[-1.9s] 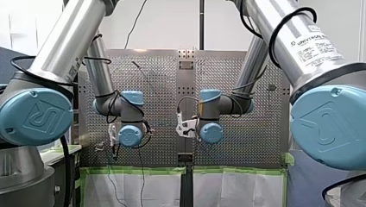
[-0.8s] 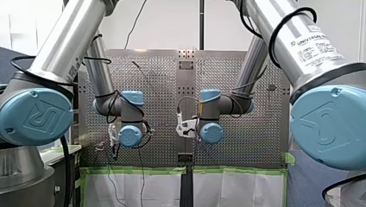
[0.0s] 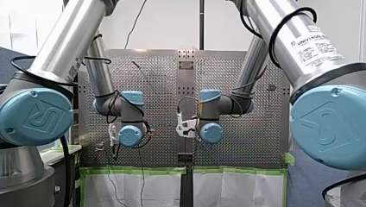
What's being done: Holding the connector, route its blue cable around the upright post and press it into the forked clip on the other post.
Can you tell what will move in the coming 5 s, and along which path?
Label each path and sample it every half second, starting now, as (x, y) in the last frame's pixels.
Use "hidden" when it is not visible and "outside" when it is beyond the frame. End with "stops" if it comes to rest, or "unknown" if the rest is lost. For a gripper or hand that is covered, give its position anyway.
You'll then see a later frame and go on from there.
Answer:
blue cable with connector: (150, 153) (150, 153) (150, 153) (150, 153) (149, 154) (149, 154) (148, 155) (148, 155) (148, 149) (144, 142) (143, 132)
robot's left gripper: (144, 126) (144, 126) (144, 126) (144, 126) (143, 127) (142, 129) (142, 129) (142, 129) (145, 120) (138, 111) (136, 92)
robot's right gripper: (196, 122) (196, 122) (196, 122) (196, 122) (196, 123) (194, 128) (194, 128) (194, 128) (190, 125) (195, 109) (188, 85)

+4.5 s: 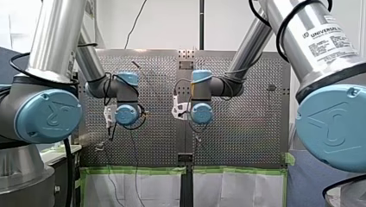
blue cable with connector: (144, 142) (143, 132) (141, 123) (134, 112) (122, 103) (122, 103) (121, 103) (121, 104) (122, 109) (122, 113) (122, 119)
robot's left gripper: (138, 111) (136, 92) (129, 74) (122, 57) (116, 47) (113, 44) (115, 47) (115, 54) (120, 70) (123, 73) (129, 82)
robot's right gripper: (195, 109) (188, 85) (182, 72) (183, 65) (179, 56) (176, 41) (174, 45) (174, 52) (174, 62) (173, 76) (174, 87)

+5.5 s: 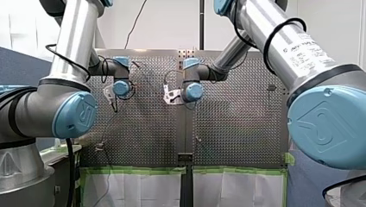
blue cable with connector: (122, 120) (124, 119) (126, 118) (128, 117) (130, 116) (132, 116) (134, 115) stops
robot's right gripper: (179, 99) (188, 108) (201, 115) (218, 122) (224, 139) (232, 163) (234, 166) (239, 164) (234, 158) (228, 156) (223, 142)

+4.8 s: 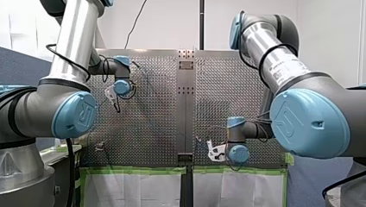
robot's left gripper: (129, 86) (129, 86) (129, 87) (128, 91) (129, 95) (124, 87) (117, 69) (114, 45) (117, 22) (125, 27) (124, 40)
robot's right gripper: (225, 148) (219, 141) (217, 142) (224, 143) (226, 143) stops

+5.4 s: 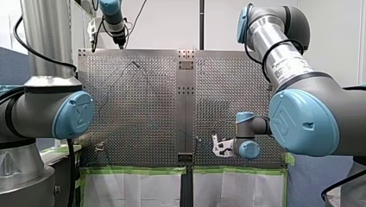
robot's left gripper: (120, 44) (119, 45) (117, 45) (117, 45) (122, 45) (122, 45) (129, 44) (134, 54) (139, 63) (143, 65) (144, 64)

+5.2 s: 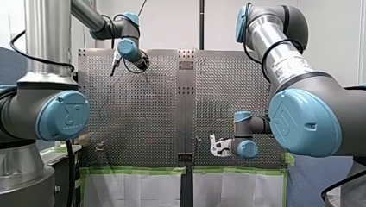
robot's left gripper: (144, 65) (144, 68) (143, 73) (143, 72) (145, 87) (146, 97) (146, 106) (148, 114) (153, 122) (160, 131) (169, 130)

